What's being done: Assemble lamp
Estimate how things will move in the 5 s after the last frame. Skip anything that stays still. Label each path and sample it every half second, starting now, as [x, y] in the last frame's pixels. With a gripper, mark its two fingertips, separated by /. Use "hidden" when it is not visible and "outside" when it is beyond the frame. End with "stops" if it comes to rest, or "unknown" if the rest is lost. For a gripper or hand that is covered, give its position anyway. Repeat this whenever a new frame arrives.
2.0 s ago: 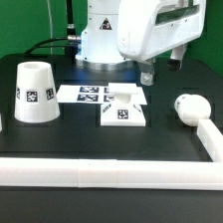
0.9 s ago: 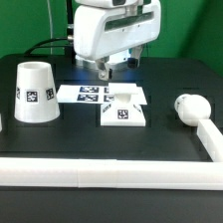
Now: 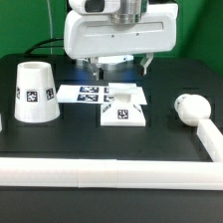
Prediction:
white square lamp base: [123, 107] [123, 107] [123, 107] [123, 107] [123, 107] [126, 109] [143, 127] [170, 143] [183, 146] [188, 148] [189, 148]
gripper: [102, 78]/[138, 75] [104, 80]/[141, 79] [104, 92]/[140, 90] [107, 94]/[137, 93] [108, 94]/[136, 93] [112, 98]/[140, 96] [129, 116]/[161, 114] [153, 131]/[188, 127] [172, 136]/[209, 133] [170, 137]/[212, 133] [161, 121]/[206, 117]

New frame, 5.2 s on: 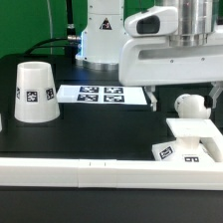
white lamp bulb: [193, 109] [193, 109] [193, 109] [193, 109] [193, 109] [193, 109] [193, 109] hidden [186, 82] [187, 73] [183, 66]
gripper: [163, 108]/[206, 105] [188, 95]/outside [183, 97]/outside [179, 98]/[218, 96] [178, 100]/[216, 98] [176, 109]/[212, 107] [171, 115]/[207, 113] [174, 115]/[203, 114] [171, 100]/[201, 95] [171, 83]/[202, 73] [164, 84]/[196, 73]

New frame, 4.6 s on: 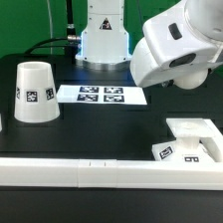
white lamp bulb: [188, 70] [182, 65] [178, 66] [174, 64] [179, 65] [189, 71] [193, 77] [194, 80] [200, 78] [203, 82] [200, 91]
gripper: [171, 84]/[202, 74] [163, 79]/[196, 68] [162, 75]/[197, 67] [161, 66]/[199, 62] [157, 66]/[195, 63] [179, 74]/[217, 71] [173, 78]/[212, 76] [180, 80]/[218, 77] [187, 77]/outside [189, 81]/outside [185, 90]/[221, 87]

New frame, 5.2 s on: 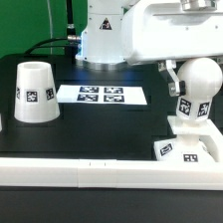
gripper: [184, 94]/[219, 90] [184, 95]/[220, 92] [180, 93]/outside [183, 72]/outside [185, 77]/outside [173, 87]/[214, 77] [175, 90]/[215, 80] [178, 89]/[212, 81] [174, 87]/[218, 84] [176, 84]/[220, 88] [183, 82]/[217, 91]

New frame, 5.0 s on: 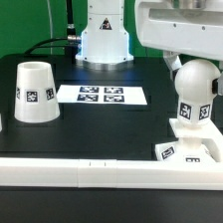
gripper: [183, 82]/[217, 91] [179, 81]/[221, 92] [174, 80]/outside [173, 84]/outside [177, 87]/[219, 77] [186, 90]/[211, 74] [198, 94]/[202, 76] [212, 95]/[194, 76] [212, 97]/[184, 78] [207, 96]/[185, 80] [195, 95]/[190, 79]

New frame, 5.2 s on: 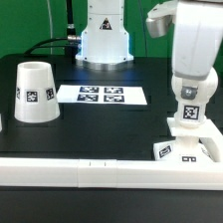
white lamp bulb: [193, 97] [195, 98] [195, 98] [196, 98] [197, 98] [199, 98] [198, 99] [198, 99] [195, 99] stops
gripper: [190, 95]/[194, 79] [185, 94]/[203, 81] [179, 92]/[210, 84] [175, 90]/[219, 87] [177, 87]/[221, 90] [185, 84]/[221, 93] [190, 84]/[217, 95] [192, 83]/[218, 96] [185, 85]/outside [177, 89]/outside [171, 93]/[221, 86]

